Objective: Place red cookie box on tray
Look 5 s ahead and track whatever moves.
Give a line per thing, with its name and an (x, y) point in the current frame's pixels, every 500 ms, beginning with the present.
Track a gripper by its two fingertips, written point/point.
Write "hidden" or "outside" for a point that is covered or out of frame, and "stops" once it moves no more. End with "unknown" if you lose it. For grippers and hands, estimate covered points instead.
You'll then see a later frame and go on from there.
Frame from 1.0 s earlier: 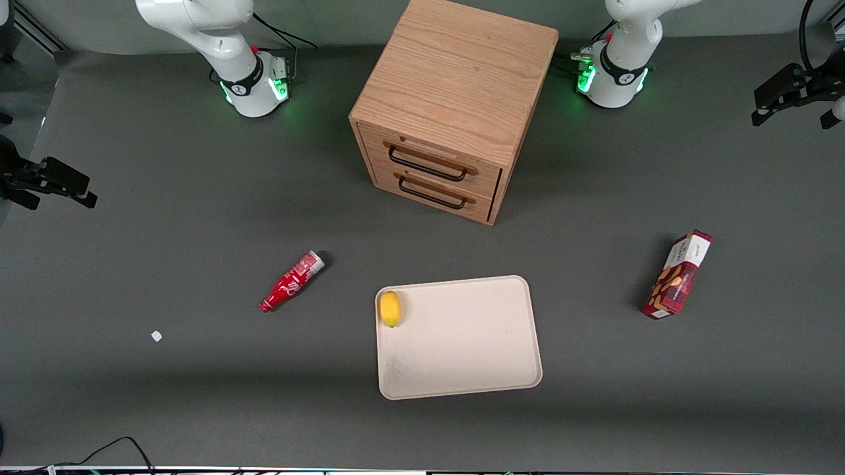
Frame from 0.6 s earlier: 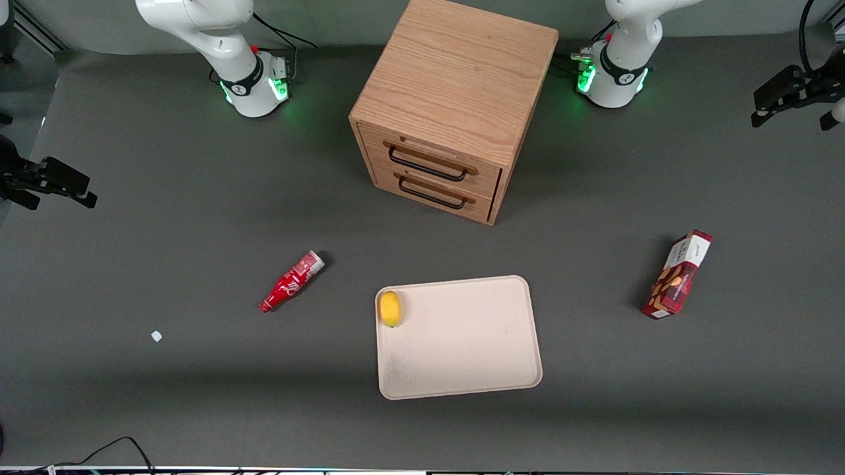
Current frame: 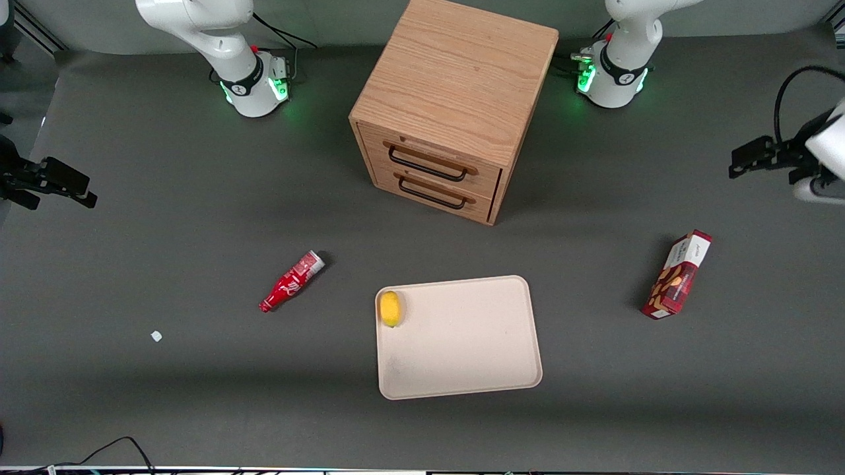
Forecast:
red cookie box: (677, 274) (677, 274) (677, 274) (676, 274) (676, 274) (674, 274) (658, 276) (643, 277) (568, 298) (530, 315) (525, 320)
gripper: (732, 174)/(787, 179) (723, 230)/(774, 241) (682, 255)/(724, 268) (664, 262)/(702, 277) (660, 267)/(695, 280) (671, 274)/(679, 277) (698, 276)/(705, 278) (661, 276)/(669, 276) (559, 300)/(566, 298) (523, 319)/(530, 317) (522, 321)/(528, 320)

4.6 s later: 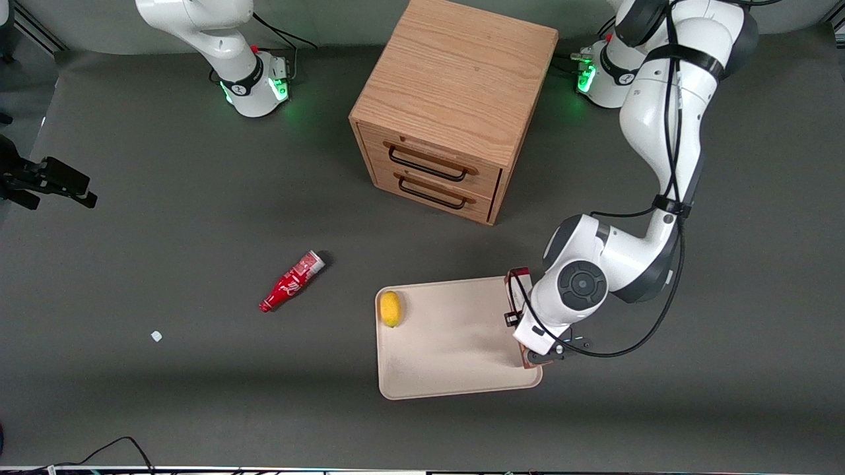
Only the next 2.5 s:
gripper: (524, 320)/(531, 319) (520, 323)/(526, 321) (518, 325)/(526, 323) (511, 335)/(547, 328) (587, 318)/(632, 312) (707, 246)/(761, 243)

